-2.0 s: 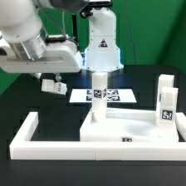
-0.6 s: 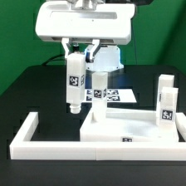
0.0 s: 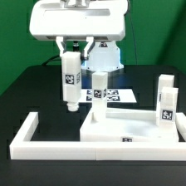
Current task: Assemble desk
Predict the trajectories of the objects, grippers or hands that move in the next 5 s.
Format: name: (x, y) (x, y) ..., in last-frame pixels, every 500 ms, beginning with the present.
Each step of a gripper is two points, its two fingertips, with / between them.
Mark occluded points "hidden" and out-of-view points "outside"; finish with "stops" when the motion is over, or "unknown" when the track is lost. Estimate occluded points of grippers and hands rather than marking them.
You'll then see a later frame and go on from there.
white desk leg: (71, 81) (89, 87) (89, 96) (91, 104) (92, 105) (92, 106) (92, 106) (93, 106) (94, 106) stops
gripper: (69, 60)/(82, 60) (83, 67)/(96, 67) (84, 76)/(98, 77) (86, 83)/(99, 83) (86, 86)/(100, 87) (79, 85)/(108, 88) (79, 86)/(109, 88) (79, 89)/(109, 89) (83, 92)/(112, 91) (90, 92)/(106, 92) (94, 92)/(104, 94)

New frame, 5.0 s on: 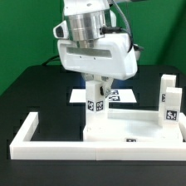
white desk leg: (95, 107) (98, 110) (100, 110) (101, 110) (101, 110) (103, 111) (102, 112) (105, 112) (104, 112) (104, 112) (105, 112)
white desk top with legs: (133, 126) (133, 126) (134, 125) (134, 125) (134, 125) (135, 124) stops
gripper: (94, 92)/(104, 94) (102, 96)/(105, 100) (105, 96)/(108, 103) (88, 96)/(109, 100) (89, 99)/(120, 100) (97, 100)/(110, 101) (99, 100)/(106, 104) (109, 101)/(105, 106) (107, 95)/(113, 106) (103, 96)/(121, 104) (101, 98)/(121, 103)

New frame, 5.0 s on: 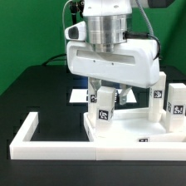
white desk top with legs: (136, 125) (139, 128) stops
gripper: (101, 98)/(121, 103) (106, 99)/(114, 103) (116, 102)/(114, 107) (114, 99)/(116, 110) (107, 96)/(120, 105) (91, 100)/(118, 105) (92, 101)/(116, 104) (101, 102)/(110, 105) (109, 101)/(108, 106) (112, 104)/(106, 108) (111, 99)/(109, 107)

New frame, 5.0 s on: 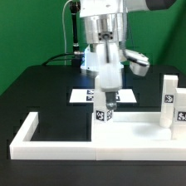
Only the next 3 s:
gripper: (111, 99)/(109, 107) (103, 100)/(116, 108) (97, 101)/(113, 106) (100, 102)/(107, 106) (106, 102)/(102, 108) (108, 100)/(101, 110) (115, 70)/(108, 77)

